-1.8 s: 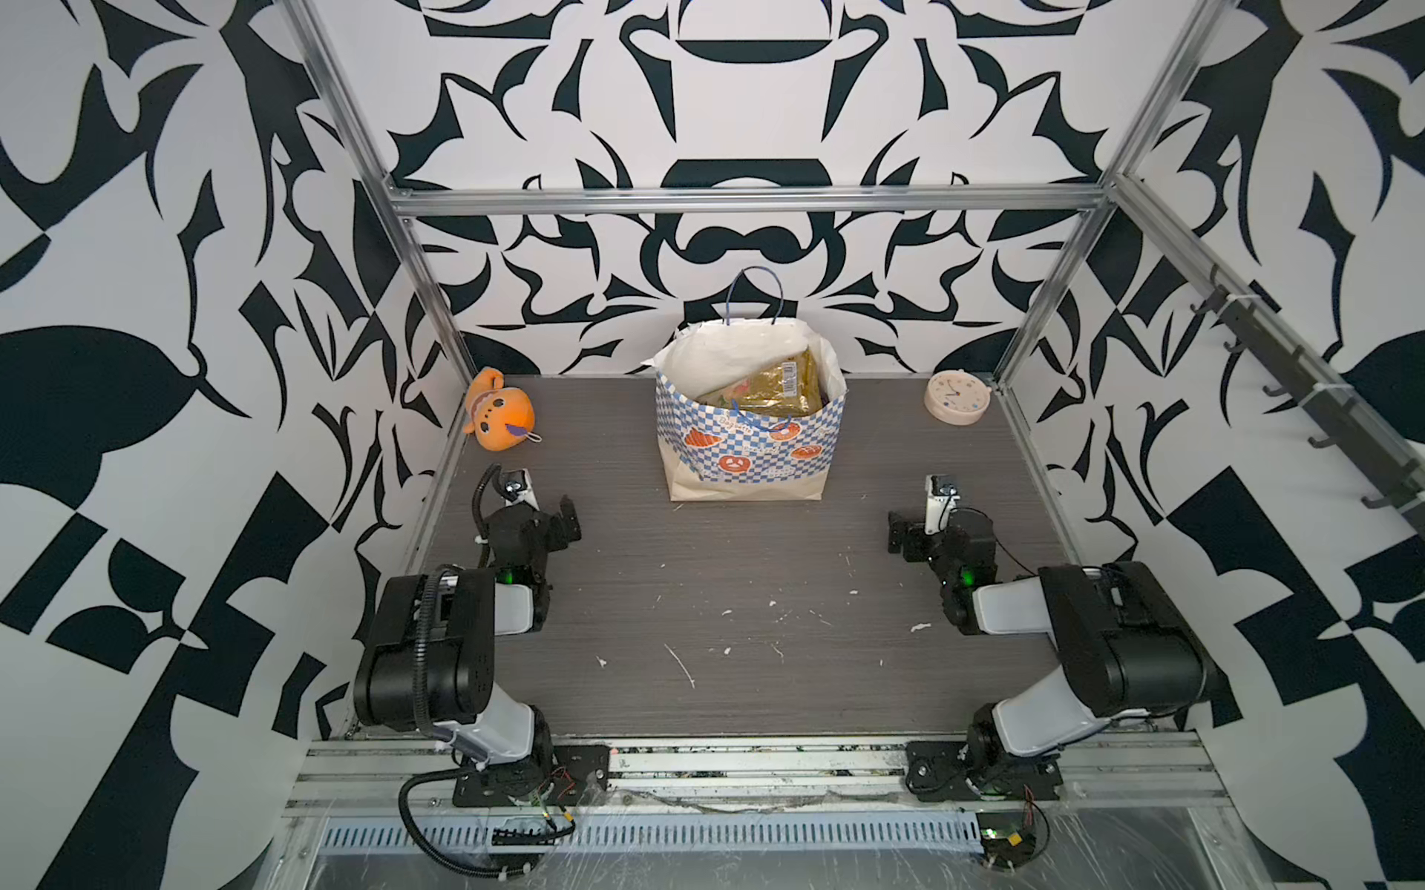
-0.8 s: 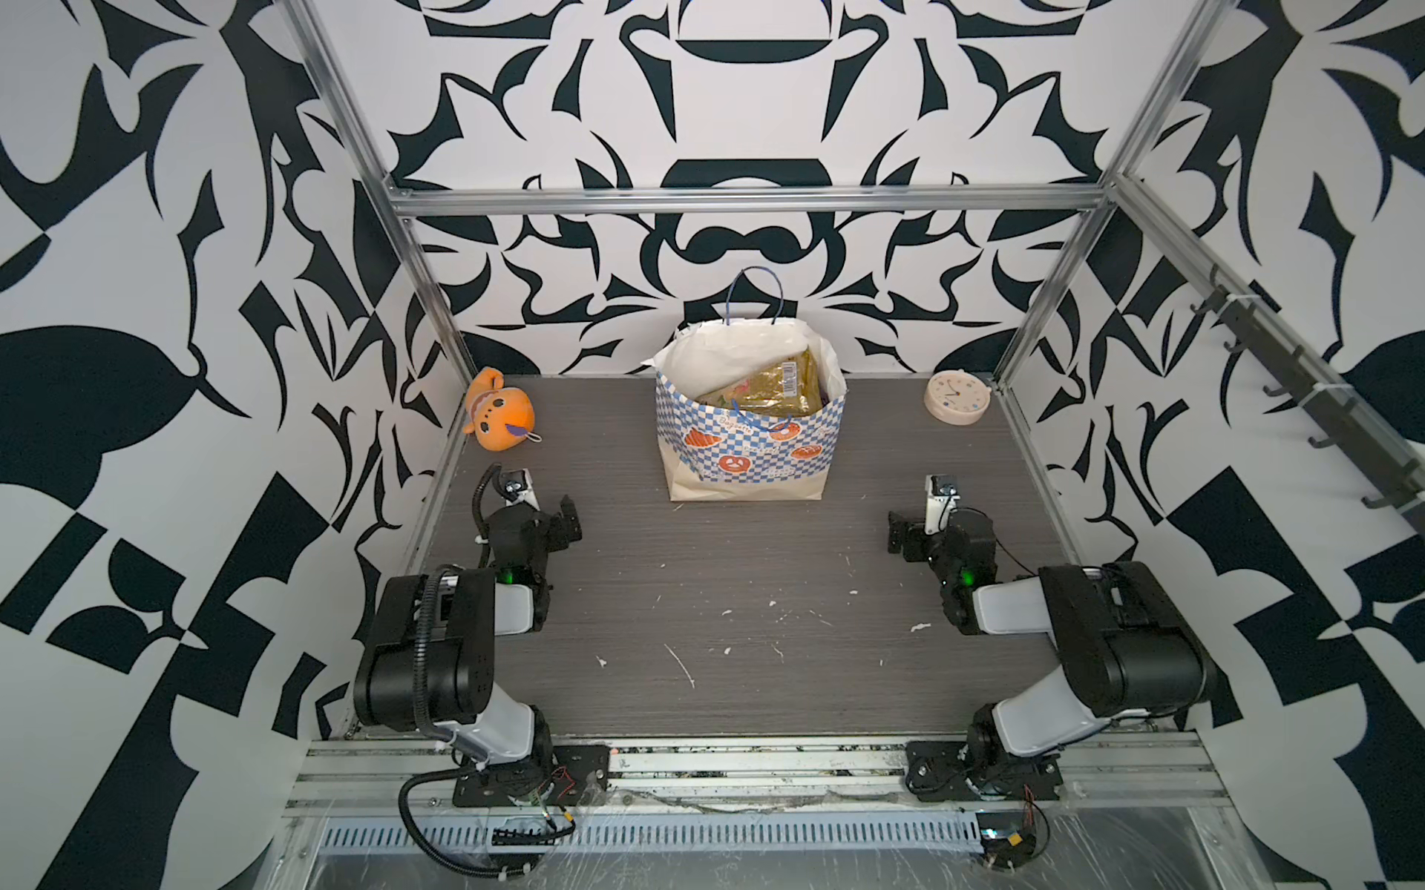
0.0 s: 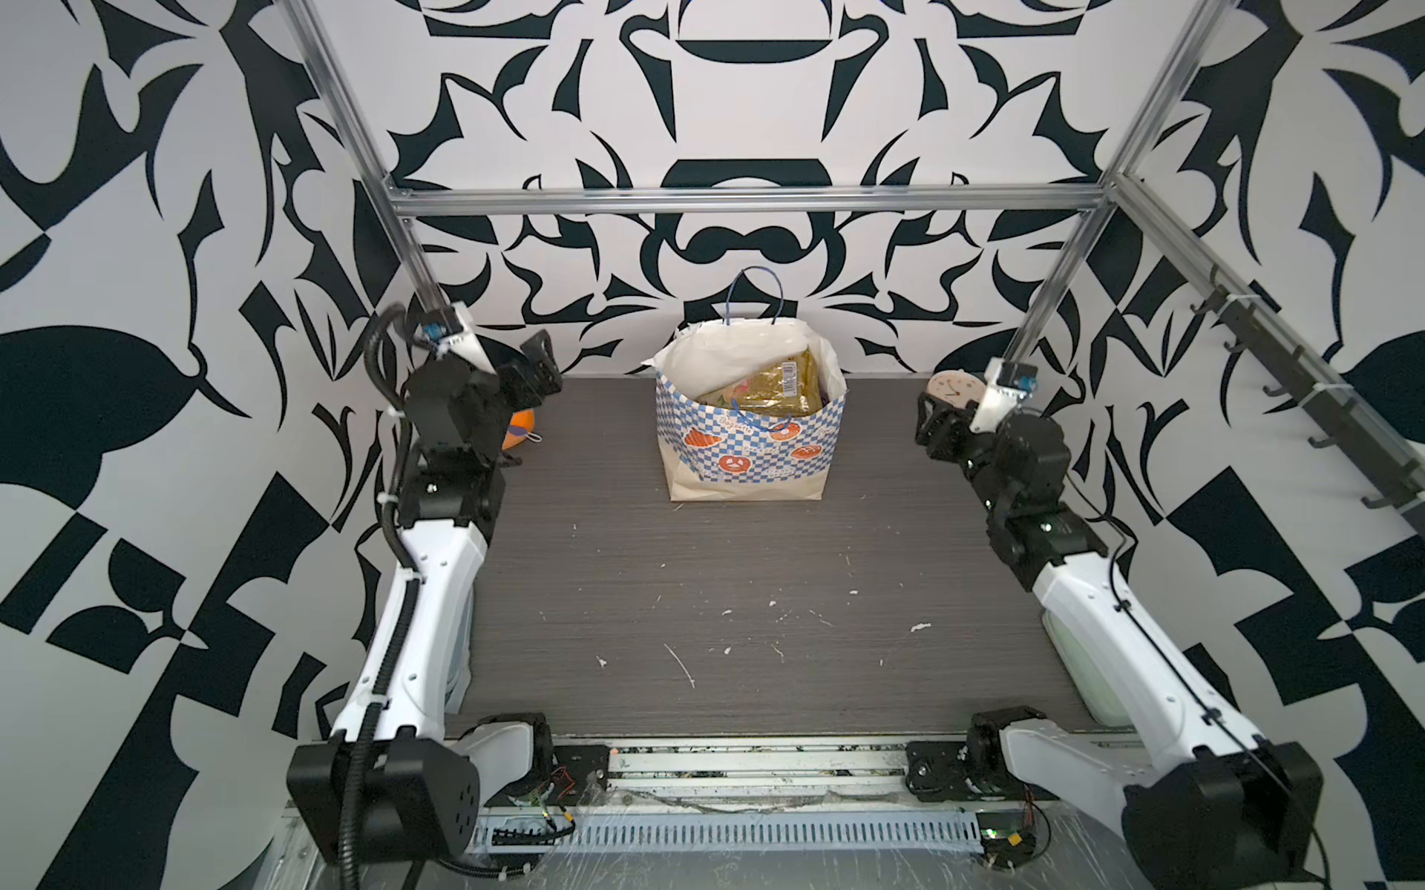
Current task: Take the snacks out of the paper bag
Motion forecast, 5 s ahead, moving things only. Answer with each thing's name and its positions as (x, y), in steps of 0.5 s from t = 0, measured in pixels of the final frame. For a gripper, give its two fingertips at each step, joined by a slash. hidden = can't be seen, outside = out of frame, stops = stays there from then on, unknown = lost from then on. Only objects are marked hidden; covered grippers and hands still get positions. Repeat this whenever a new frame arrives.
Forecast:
blue checkered paper bag: (748, 414) (748, 414) (748, 414) (747, 417) (747, 423) (748, 431) (745, 437) (731, 443) (717, 449) stops
large gold snack pouch: (764, 396) (764, 397) (764, 399) (761, 407) (757, 415) (758, 412) (757, 413) (749, 428) (737, 442) (719, 448) (728, 451)
robot's left gripper: (484, 360)/(546, 342) (603, 361)/(654, 348) (644, 363)/(679, 357) (676, 369)/(681, 368) (667, 385)/(668, 384) (660, 406)/(661, 406) (657, 410)/(658, 410) (655, 419)/(656, 419) (624, 403)/(625, 403) (628, 409)/(628, 408) (632, 415)/(633, 415)
robot's right gripper: (923, 399)/(966, 408) (826, 340)/(871, 346) (813, 366)/(829, 367) (814, 364)/(815, 364) (799, 383)/(800, 383) (800, 382)/(819, 382) (805, 359)/(852, 353) (800, 394)/(807, 393) (782, 432)/(783, 432) (799, 427)/(800, 427) (801, 389)/(825, 388)

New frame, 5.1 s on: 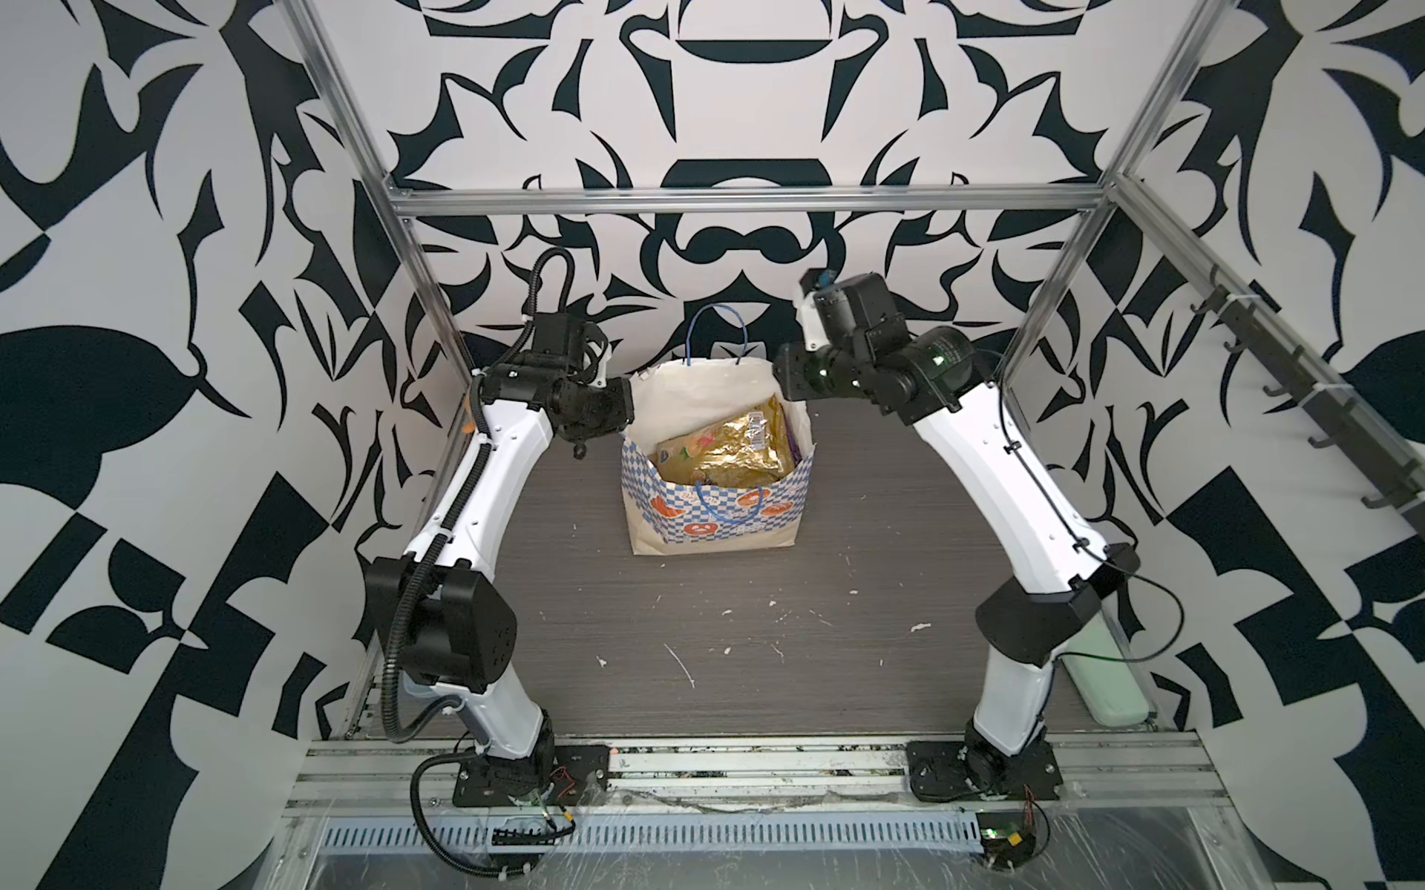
robot's left gripper: (632, 416)/(633, 416) (633, 416)/(633, 415) (633, 413)/(634, 413) (634, 414)/(635, 414) (628, 413)/(644, 409) (597, 419)/(650, 404) (583, 415)/(639, 401) (596, 421)/(650, 410) (623, 421)/(667, 414) stops
robot's right gripper: (775, 373)/(800, 371) (742, 426)/(774, 417) (767, 422)/(801, 416) (751, 423)/(761, 423) (743, 417)/(744, 417) (731, 407)/(732, 407) (724, 363)/(747, 360) (745, 426)/(784, 416) (723, 435)/(759, 432) (723, 434)/(724, 434) (700, 416)/(700, 416)

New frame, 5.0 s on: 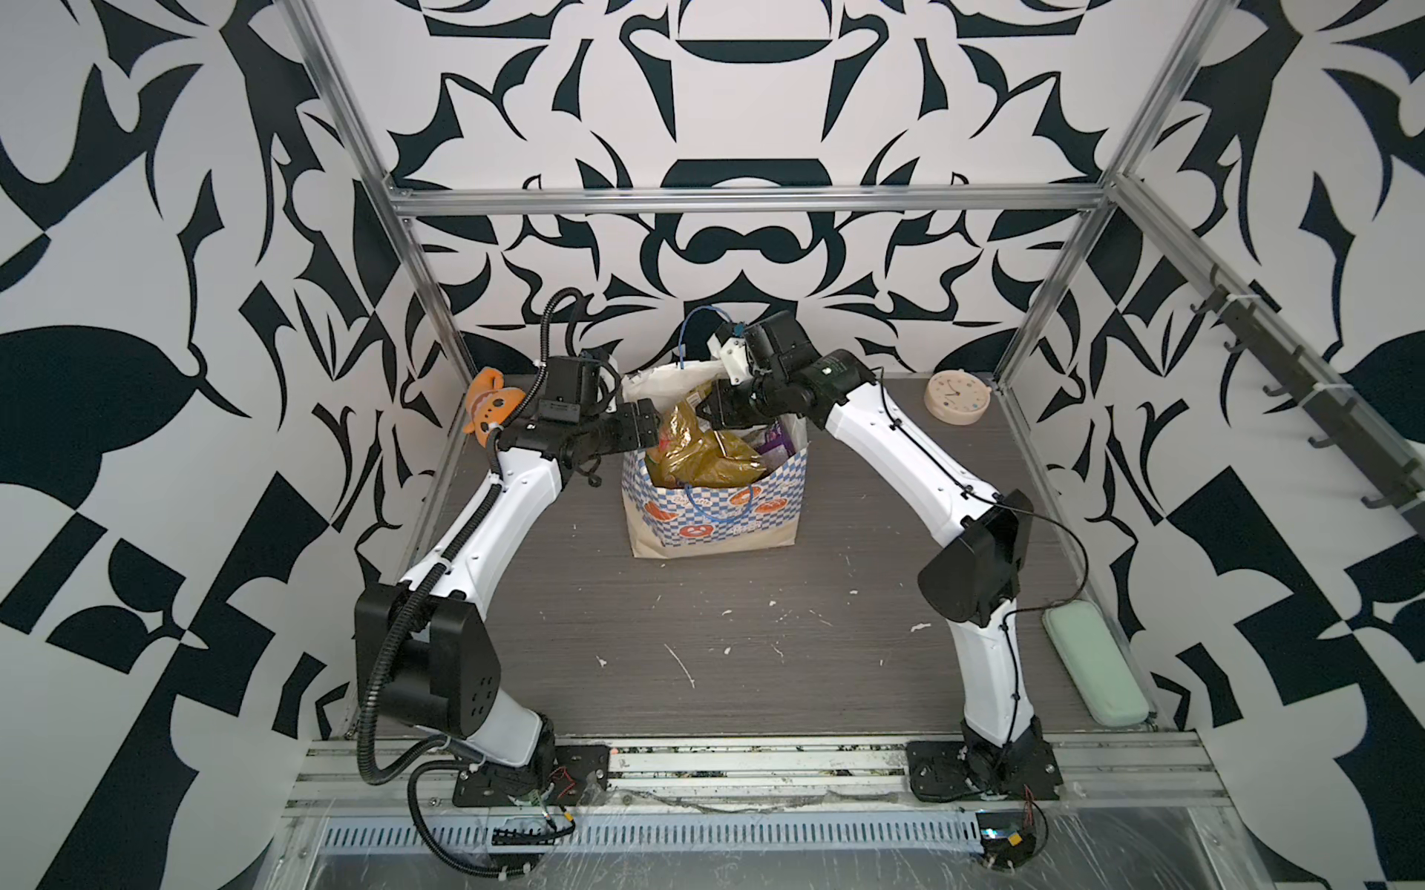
robot's left gripper: (616, 429)/(661, 421) (609, 426)/(656, 418) (609, 426)/(657, 418) (609, 425)/(657, 417) (607, 427)/(655, 419) (590, 418)/(643, 411) (559, 400)/(620, 393) (575, 397)/(637, 395) (597, 373)/(651, 384) (642, 390)/(644, 391) (657, 403)/(658, 403)
robot's right gripper: (699, 416)/(700, 416) (693, 413)/(694, 412) (686, 432)/(709, 427) (678, 442)/(702, 437) (680, 442)/(680, 442) (668, 427)/(669, 427) (678, 399)/(679, 399) (696, 389)/(726, 383) (729, 424)/(762, 415) (709, 437)/(751, 428) (702, 457)/(744, 452)

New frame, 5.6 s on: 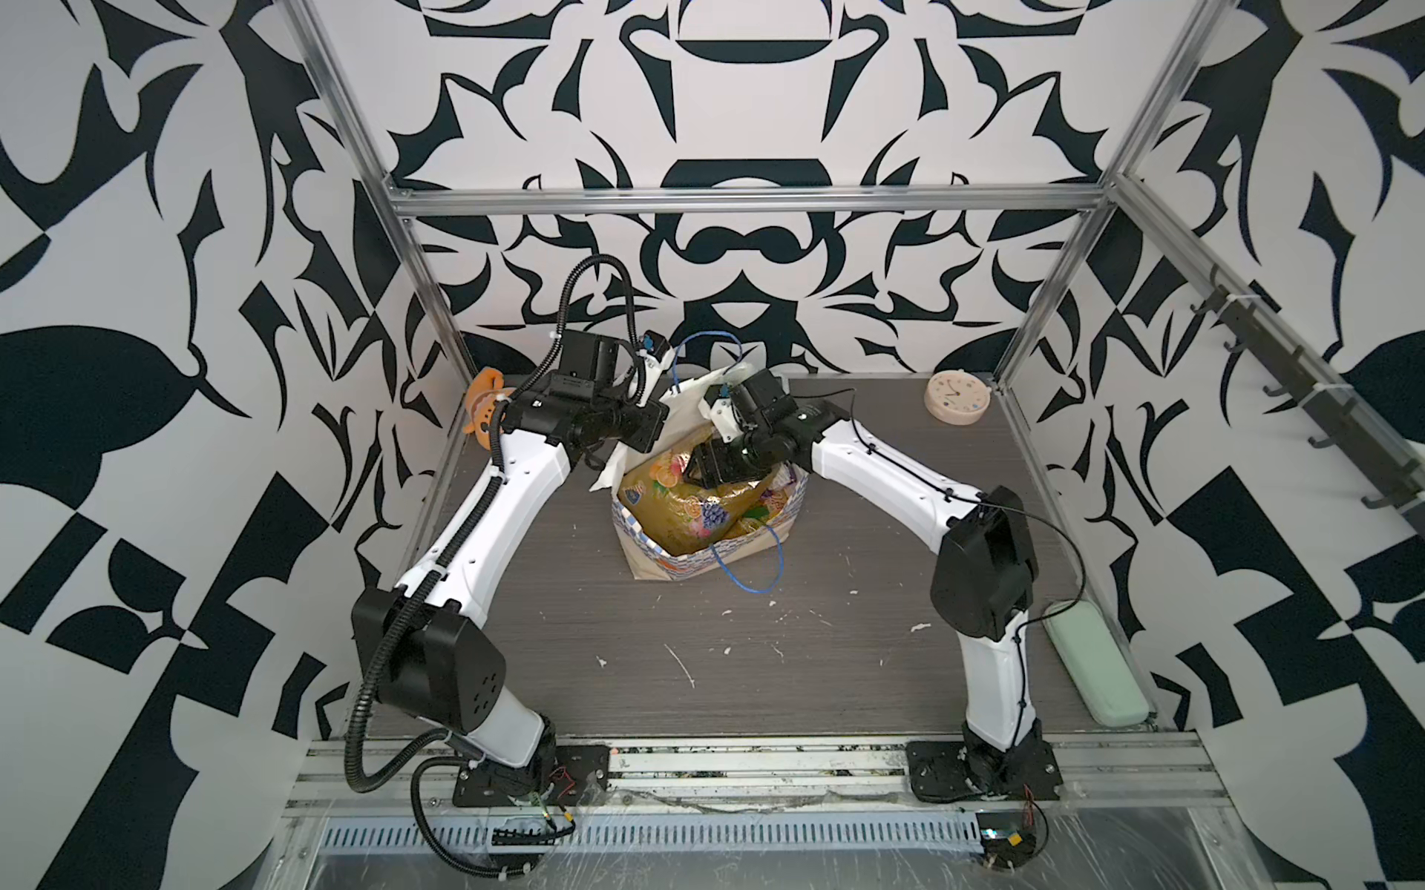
large gold snack pouch: (697, 492) (678, 490) (666, 482) (672, 475) (703, 447) (724, 462) (714, 484) stops
robot's right gripper: (683, 480)/(716, 474) (684, 473)/(685, 473) (662, 464)/(662, 464) (666, 446)/(666, 447) (699, 400)/(699, 400) (717, 391)/(717, 391) (702, 420)/(719, 413) (698, 469)/(735, 414) (709, 489)/(743, 439) (706, 489)/(713, 481) (707, 468)/(708, 467)

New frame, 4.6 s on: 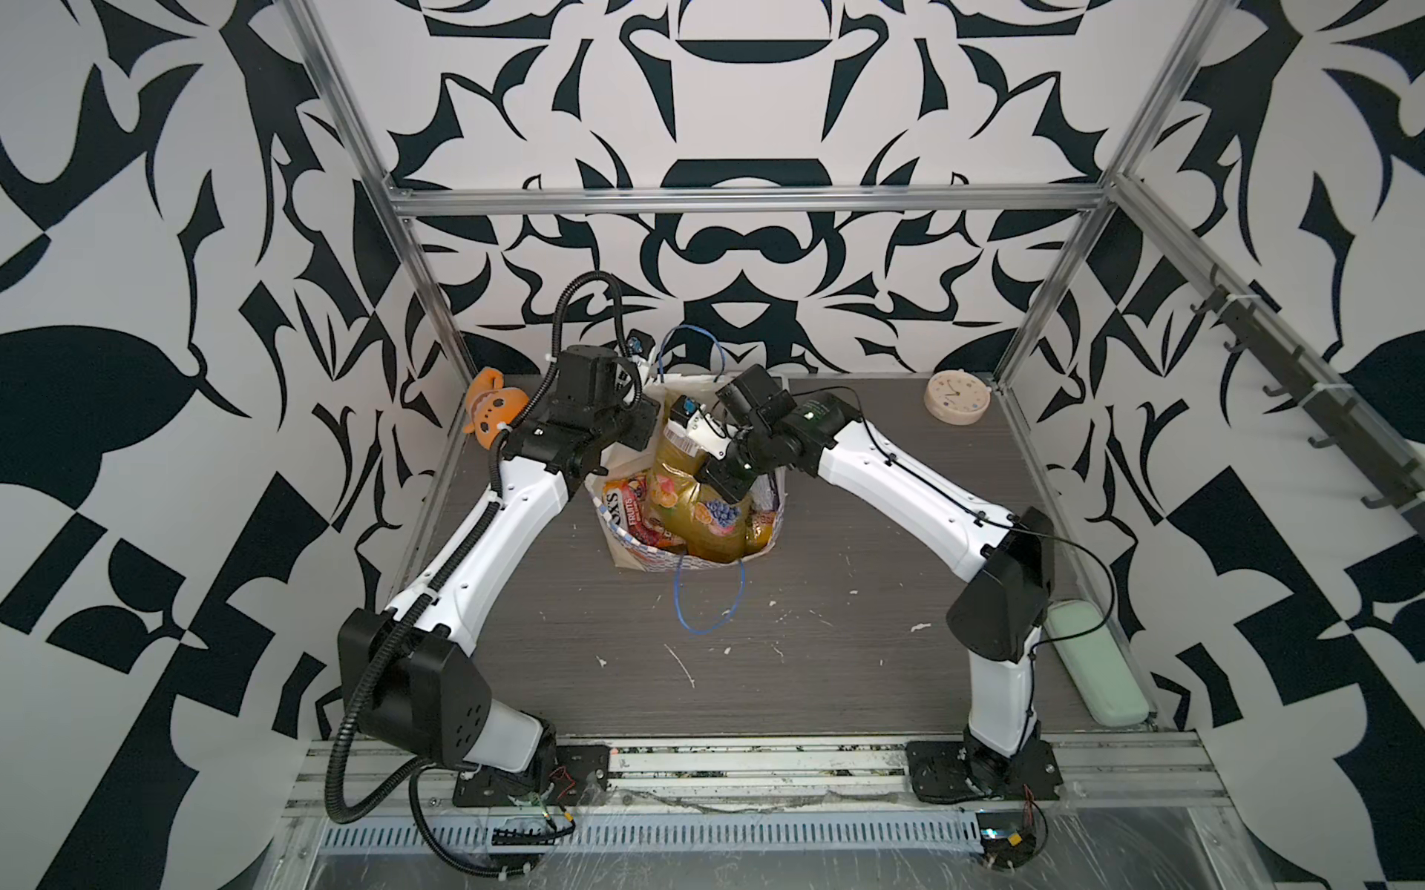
large gold snack pouch: (699, 487) (706, 481) (769, 406) (842, 343) (905, 382) (892, 419) (878, 428) (889, 436) (919, 445) (927, 444) (879, 432)
robot's right gripper: (704, 479)/(705, 478) (711, 462)/(712, 461) (758, 404)/(759, 403) (854, 340)/(855, 339) (947, 367)/(948, 367) (890, 401)/(891, 402) (888, 425)/(888, 425) (906, 423)/(921, 428) (954, 433)/(969, 435) (980, 424)/(981, 424) (923, 422)/(924, 422)

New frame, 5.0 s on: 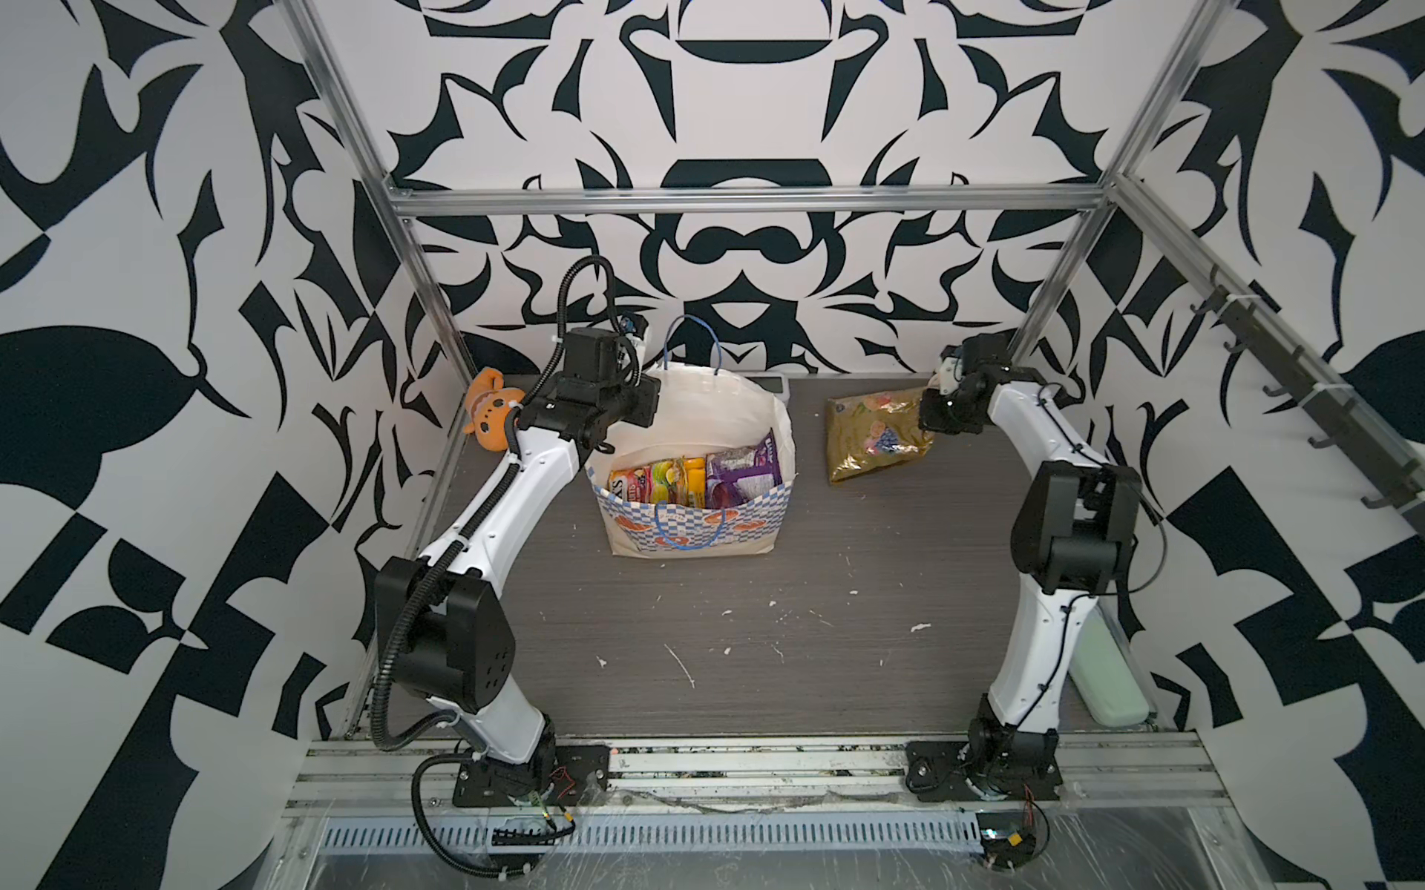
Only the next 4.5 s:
blue checkered paper bag: (692, 463) (692, 463) (692, 463) (692, 463) (692, 465) (694, 475) (701, 491) (715, 504) (695, 489) (715, 489)
large gold snack pouch: (880, 432) (849, 425) (859, 426) stops
yellow-orange snack packet: (692, 485) (692, 485) (693, 485) (695, 485) (696, 489) (698, 501) (712, 518) (732, 531) (708, 507) (688, 461)
red candy packet: (641, 487) (641, 487) (642, 487) (644, 487) (647, 491) (649, 502) (656, 515) (669, 517) (655, 496) (672, 501)
purple snack packet: (744, 474) (744, 474) (744, 474) (744, 474) (745, 478) (744, 492) (746, 508) (759, 518) (735, 514) (737, 496)
robot's left gripper: (647, 383)/(648, 383) (647, 383)/(648, 383) (648, 383)/(649, 383) (653, 383)/(654, 383) (658, 384)/(659, 385) (659, 402)/(660, 403) (664, 418)/(666, 418) (685, 441)/(686, 442) (659, 395)/(660, 396) (660, 412)/(661, 413)
robot's right gripper: (923, 422)/(924, 422) (908, 414)/(916, 414) (923, 394)/(931, 395) (886, 424)/(889, 425) (897, 414)/(900, 415) (746, 431)/(746, 430) (716, 520)/(717, 520) (728, 522)/(729, 522) (694, 453)/(695, 453) (697, 464)/(711, 456)

